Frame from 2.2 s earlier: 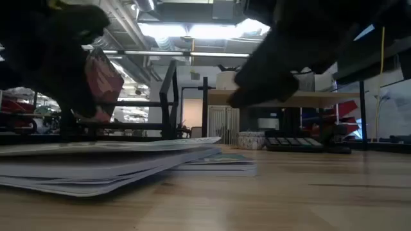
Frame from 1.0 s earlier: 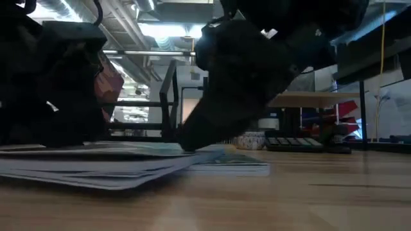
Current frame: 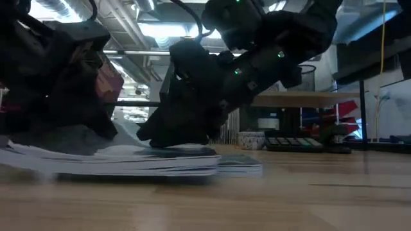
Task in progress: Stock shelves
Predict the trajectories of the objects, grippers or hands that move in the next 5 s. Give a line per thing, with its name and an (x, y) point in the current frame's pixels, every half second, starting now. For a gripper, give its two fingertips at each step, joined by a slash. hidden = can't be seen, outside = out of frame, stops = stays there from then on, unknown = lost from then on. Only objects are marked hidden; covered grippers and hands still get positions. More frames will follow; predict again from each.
dark blue and teal notebook: (103, 150) (113, 111) (123, 48) (132, 23) (112, 40) (101, 63) (112, 78) (114, 84) (114, 88) (117, 87) (121, 88)
left gripper: (113, 138)/(74, 154) (120, 85)/(98, 94) outside outside (116, 14)/(108, 15) (103, 42)/(96, 42) (117, 58)/(110, 58) (119, 67)/(112, 67) (119, 72)/(113, 72) (121, 69)/(114, 69) (124, 70)/(118, 70)
right gripper: (153, 145)/(138, 135) (210, 67)/(208, 54) (241, 39)/(244, 25) (249, 37)/(251, 24) (249, 39)/(251, 25) (249, 39)/(251, 25) (241, 39)/(240, 24) stops

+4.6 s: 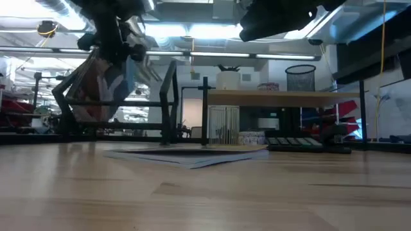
dark blue and teal notebook: (118, 87) (122, 88) (121, 90) (111, 90) (107, 89) (105, 89) (105, 89) (105, 89) hidden hidden hidden
Acadia illustrated notebook: (187, 155) (187, 155) (187, 155) (187, 155) (187, 155) (187, 155) (187, 155) (189, 155) (196, 159) (204, 163) (202, 161)
left gripper: (121, 69)/(115, 69) (125, 70)/(118, 70) (121, 74)/(114, 74) (112, 77)/(104, 76) (105, 63)/(94, 60) (109, 51)/(98, 48) (132, 54)/(121, 53) (149, 83)/(138, 86) (153, 111)/(139, 115) (158, 140)/(140, 144) (168, 145)/(146, 158)
right gripper: (242, 40)/(241, 24) (242, 40)/(241, 24) (242, 40)/(241, 24) (242, 40)/(241, 24) (242, 40)/(241, 24) (242, 40)/(241, 24) (240, 56)/(237, 42) (236, 125)/(226, 117) (267, 143)/(257, 133) (298, 160)/(288, 148) (302, 166)/(290, 152)

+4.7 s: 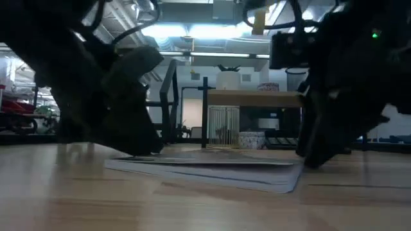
Acadia illustrated notebook: (207, 165) (199, 158) (191, 151) (148, 136) (122, 131) (117, 140) (110, 148) (114, 160) (108, 152) (103, 142) (105, 145)
left gripper: (159, 151)/(140, 156) (173, 141)/(150, 159) (187, 132)/(161, 163) (165, 136)/(147, 156) (137, 142)/(127, 150) (133, 147)/(119, 158) (118, 142)/(99, 159) (115, 144)/(93, 157) (125, 137)/(56, 156) (130, 134)/(38, 154) (125, 132)/(34, 152)
right gripper: (310, 167)/(300, 154) (296, 165)/(284, 151) (283, 163)/(268, 149) (264, 158)/(256, 142) (258, 158)/(255, 142) (237, 165)/(235, 150) (237, 164)/(234, 150) (235, 165)/(232, 152) (217, 163)/(214, 154) (208, 162)/(205, 157) (212, 162)/(209, 158)

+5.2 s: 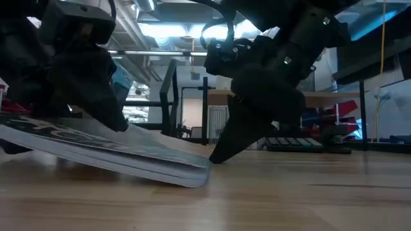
Acadia illustrated notebook: (106, 148) (101, 126) (110, 27) (121, 50) (130, 77) (119, 83) (108, 89) stops
left gripper: (123, 130)/(29, 151) (107, 115)/(68, 127) (109, 22)/(100, 27) (123, 46)/(116, 46) (132, 76)/(125, 76) (120, 81)/(112, 80) (108, 86)/(100, 84) (112, 68)/(104, 68) (121, 45)/(113, 48) (129, 21)/(122, 27) (102, 18)/(93, 24)
right gripper: (215, 162)/(211, 158) (249, 161)/(245, 147) (278, 158)/(272, 140) (270, 155)/(265, 137) (273, 160)/(266, 144) (270, 158)/(264, 142) (267, 157)/(262, 140) (265, 155)/(260, 138) (264, 153)/(258, 136) (262, 152)/(256, 135) (267, 134)/(261, 117)

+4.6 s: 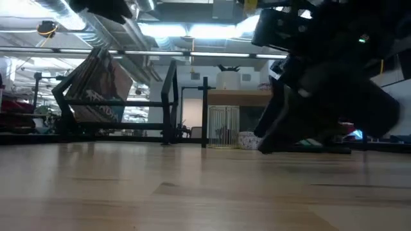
pink and white stapler: hidden hidden hidden hidden hidden hidden (48, 89) (146, 92) (227, 97) (233, 102) (225, 106)
left gripper: (131, 17)/(123, 23) (94, 18)/(86, 24) (57, 20)/(49, 25) (21, 22)/(12, 26) (21, 16)/(12, 22) outside (57, 64)/(42, 72) (158, 73)/(138, 92) (235, 74)/(211, 100) (235, 71)/(207, 97) (224, 72)/(192, 97)
right gripper: (262, 151)/(256, 134) (269, 129)/(263, 113) (275, 107)/(270, 92) (282, 85)/(277, 71) (283, 89)/(277, 75) (284, 96)/(279, 82) (283, 92)/(277, 78) (286, 78)/(278, 67) (290, 74)/(281, 64) (289, 99)/(284, 88) (285, 140)/(288, 125)

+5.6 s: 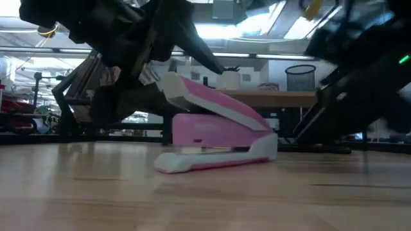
pink and white stapler: (214, 128) (211, 127) (213, 126) (216, 126) (216, 126) (247, 121) (260, 124) (266, 129) (267, 130) (273, 129) (353, 120)
left gripper: (222, 72)/(189, 110) (215, 16)/(186, 93) (199, 3)/(180, 73) (180, 1)/(173, 52) (180, 6)/(169, 71) (269, 35)/(262, 92) (284, 25)/(274, 57) (275, 4)/(260, 10) (277, 0)/(261, 0) (263, 0)/(248, 0) (203, 0)/(189, 0)
right gripper: (298, 142)/(295, 133) (264, 148)/(264, 139) (297, 103)/(292, 89) (346, 45)/(335, 24) (332, 21)/(320, 6) outside outside (306, 167)/(316, 154) (290, 164)/(303, 153) (294, 160)/(304, 150) (383, 145)/(386, 133)

